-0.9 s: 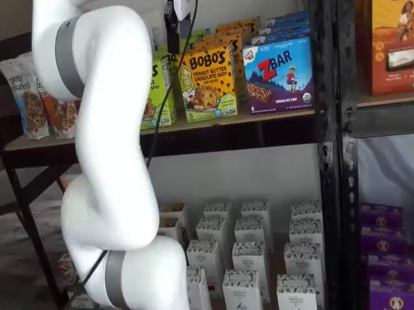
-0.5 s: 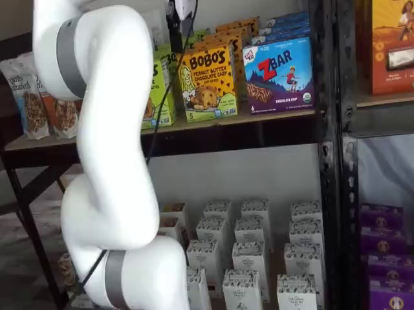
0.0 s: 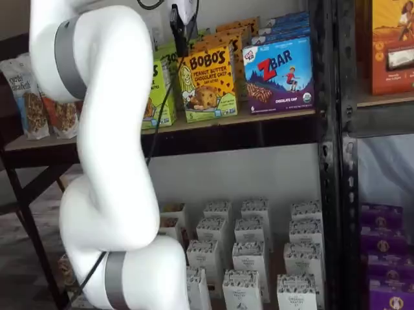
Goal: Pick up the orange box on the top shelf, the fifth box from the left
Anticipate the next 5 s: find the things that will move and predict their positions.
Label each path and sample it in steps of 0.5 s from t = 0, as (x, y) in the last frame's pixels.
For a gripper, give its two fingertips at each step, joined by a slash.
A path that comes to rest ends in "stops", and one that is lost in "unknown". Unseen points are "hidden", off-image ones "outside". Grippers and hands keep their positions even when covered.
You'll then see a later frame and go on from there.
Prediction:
orange Bobo's peanut butter chocolate chip box: (208, 83) (208, 83) (208, 83) (208, 83) (208, 83) (208, 83) (208, 83) (207, 82) (198, 71) (190, 65) (186, 72)
robot gripper: (182, 56)/(192, 55) (185, 62)/(195, 60) (188, 68)/(197, 66) (190, 74)/(199, 70) (192, 74)/(199, 71) (193, 75)/(199, 72) (194, 75)/(199, 72) (194, 72)/(198, 71) (186, 62)/(191, 61) (177, 54)/(182, 54) (173, 59)/(178, 58)

